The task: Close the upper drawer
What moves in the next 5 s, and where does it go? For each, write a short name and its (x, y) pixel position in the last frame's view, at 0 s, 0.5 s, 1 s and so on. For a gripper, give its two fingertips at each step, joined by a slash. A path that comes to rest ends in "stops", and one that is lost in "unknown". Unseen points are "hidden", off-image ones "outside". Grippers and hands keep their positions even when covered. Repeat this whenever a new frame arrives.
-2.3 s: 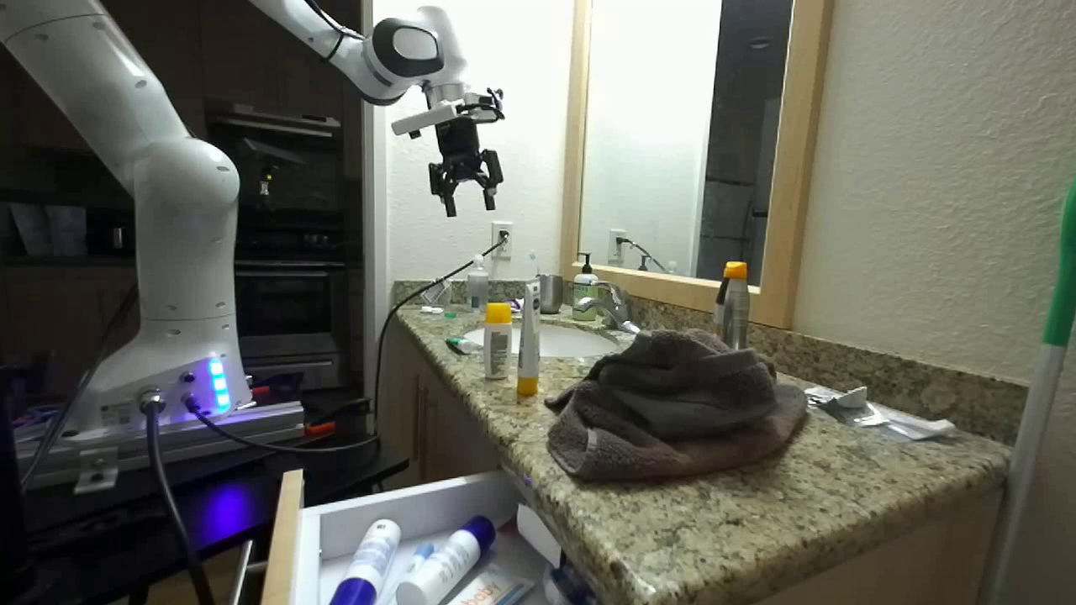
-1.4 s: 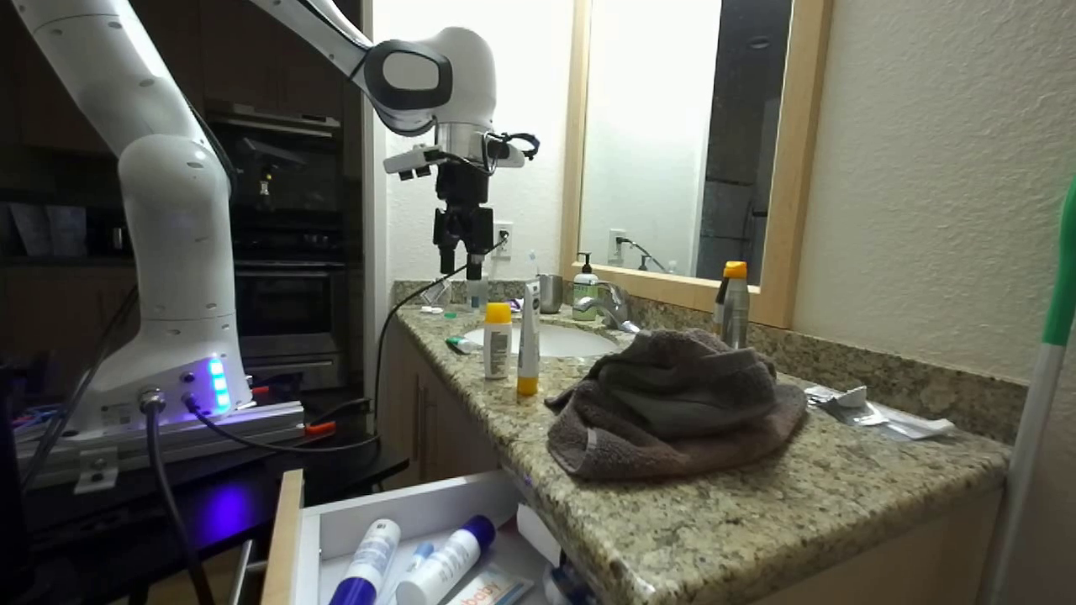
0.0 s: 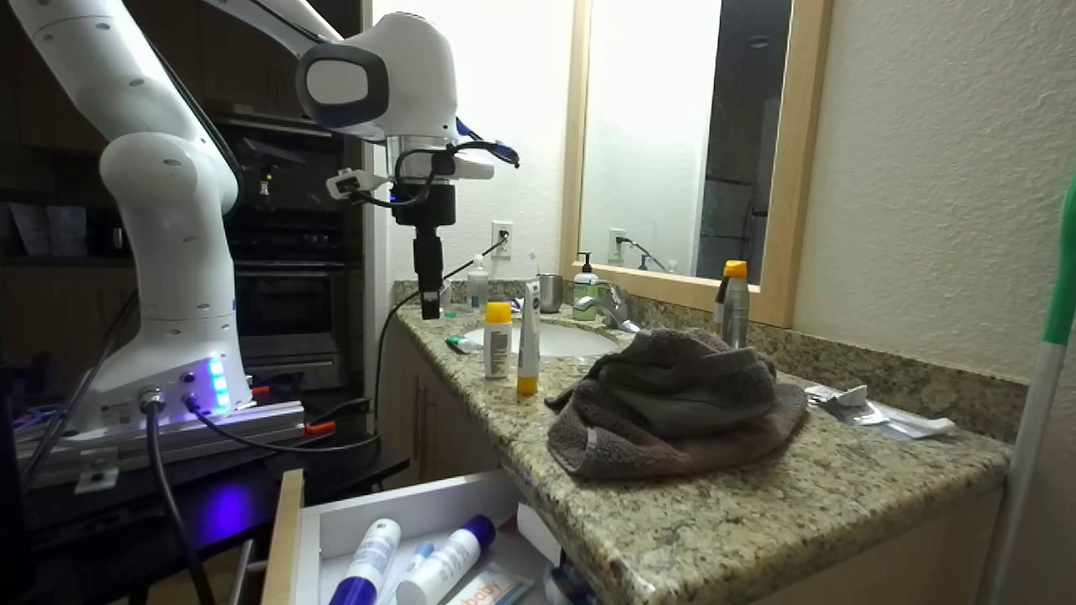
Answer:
white drawer with wooden front: (409, 551) (409, 551) (409, 551) (409, 551) (409, 551) (409, 551) (411, 551) (429, 549) (475, 545) (470, 545) (465, 546)
gripper: (434, 318)/(429, 303) (395, 358)/(419, 337) (344, 412)/(389, 388) (328, 418)/(380, 393) (176, 482)/(281, 445) (134, 534)/(254, 497) (147, 544)/(259, 509) (170, 564)/(276, 529) (269, 540)/(360, 495) (328, 533)/(408, 483) (300, 542)/(381, 490)

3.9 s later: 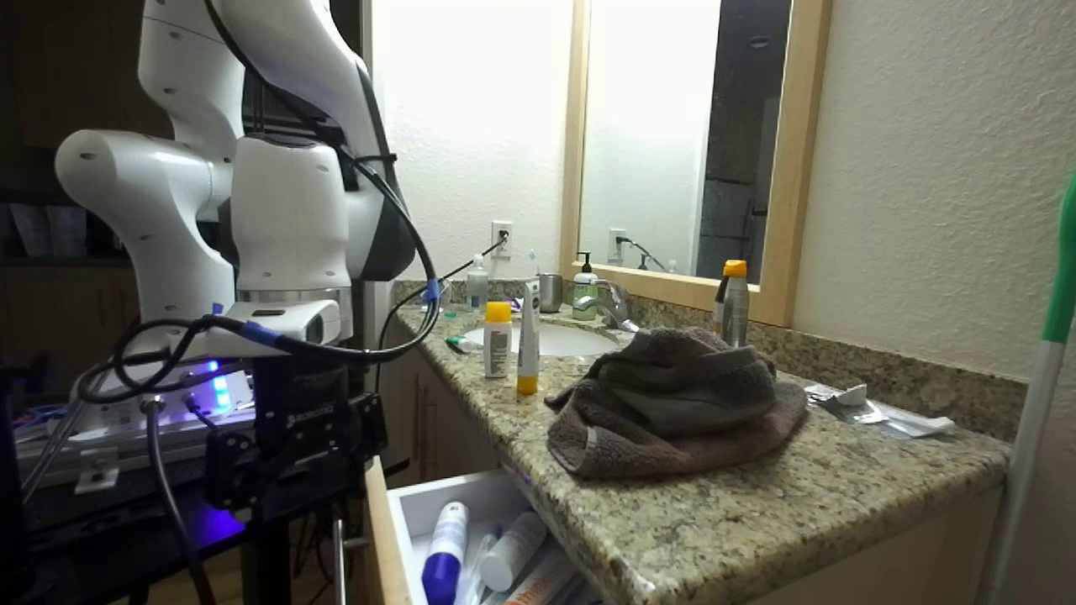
white drawer with wooden front: (476, 544) (471, 545) (465, 546) (460, 546) (451, 547) (443, 548) (436, 549) (435, 549) (439, 548) (497, 543) (515, 539)
gripper: (257, 544)/(350, 501) (327, 532)/(407, 482) (308, 540)/(388, 489) (271, 549)/(359, 495) (259, 552)/(351, 495) (219, 562)/(317, 505) (199, 556)/(301, 504) (174, 559)/(280, 511) (192, 562)/(294, 520) (311, 528)/(392, 491) (381, 562)/(455, 516)

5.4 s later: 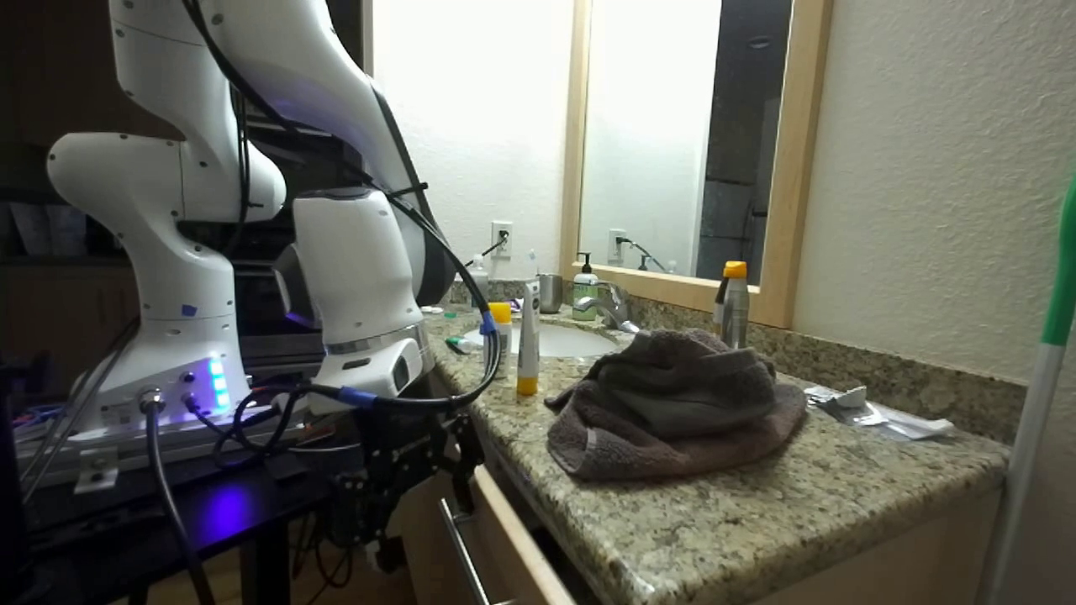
gripper: (392, 567)/(464, 514) (431, 539)/(489, 474) (346, 556)/(410, 486) (290, 535)/(366, 482) (307, 500)/(393, 462) (286, 509)/(382, 474) (313, 519)/(402, 490) (343, 522)/(427, 494) (373, 542)/(452, 519) (391, 544)/(467, 513) (394, 547)/(470, 510)

